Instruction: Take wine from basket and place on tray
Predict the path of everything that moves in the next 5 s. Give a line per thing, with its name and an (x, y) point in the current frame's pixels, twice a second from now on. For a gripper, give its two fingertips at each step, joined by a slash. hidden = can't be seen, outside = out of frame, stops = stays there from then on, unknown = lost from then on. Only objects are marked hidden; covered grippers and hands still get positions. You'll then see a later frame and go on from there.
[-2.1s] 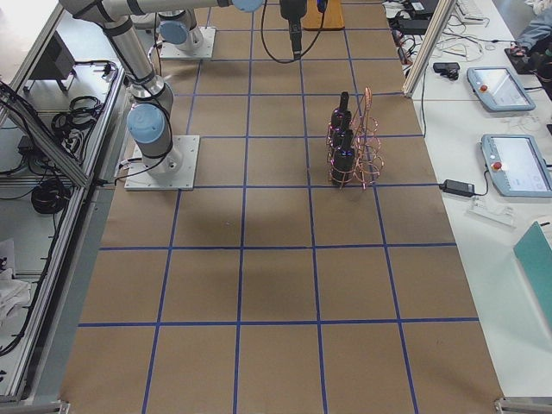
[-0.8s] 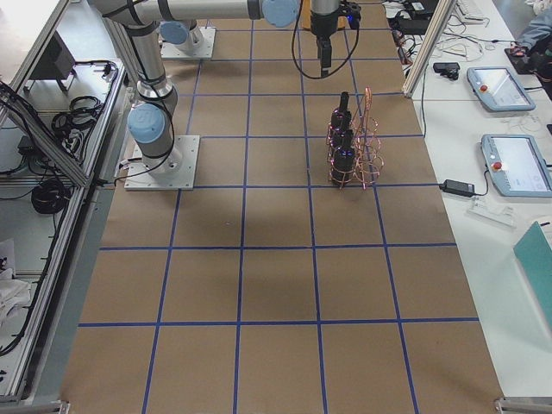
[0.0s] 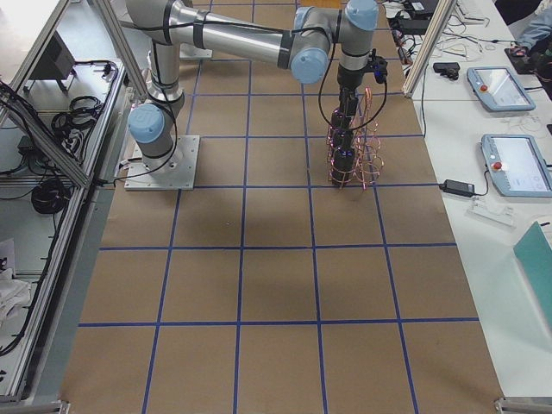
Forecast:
dark wine bottle: (343, 143) (343, 143) (343, 143) (343, 143) (344, 135) (346, 123) (327, 108) (313, 93) (299, 77) (286, 63) (281, 58)
robot's right gripper: (343, 101)/(347, 120) (345, 109)/(349, 127) (345, 116)/(348, 127) (346, 118)/(348, 127) (347, 118)/(349, 124) (349, 99)/(350, 106) (331, 79)/(332, 85) (308, 66)/(308, 72) (301, 50)/(300, 55) (289, 39)/(288, 44) (283, 35)/(282, 39)

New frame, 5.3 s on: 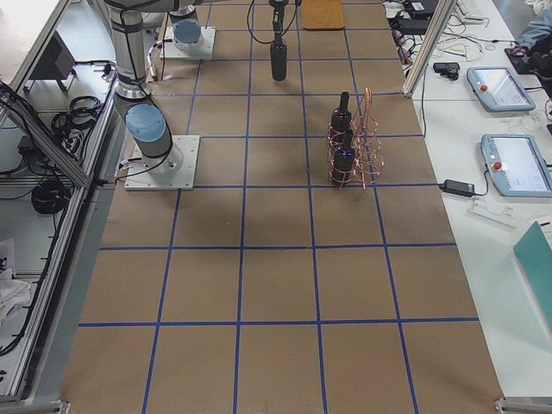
robot's left gripper: outside outside outside outside outside outside outside outside outside outside (282, 5)/(283, 16)
robot's right gripper: (280, 33)/(279, 38) (279, 32)/(278, 37) (276, 31)/(275, 36) (278, 27)/(276, 32) (278, 23)/(276, 28) (277, 25)/(274, 30) (279, 19)/(274, 30) (282, 5)/(276, 20) (288, 12)/(285, 27) (288, 26)/(288, 42) (285, 39)/(286, 56)

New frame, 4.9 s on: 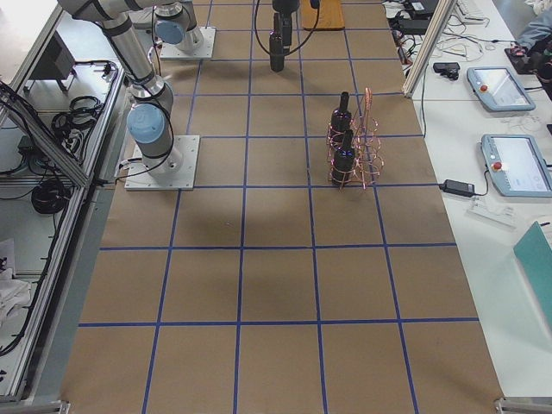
dark wine bottle: (277, 47) (277, 47) (277, 47) (277, 47) (279, 46) (287, 38) (301, 24) (310, 14) (319, 5) stops
robot's left gripper: (285, 2)/(285, 13) (275, 13)/(275, 25) (272, 16)/(272, 27) (273, 20)/(273, 27) (274, 23)/(274, 26) (282, 14)/(281, 17) outside outside outside stops
robot's right gripper: (285, 38)/(286, 54) (288, 38)/(289, 55) (297, 36)/(299, 53) stops

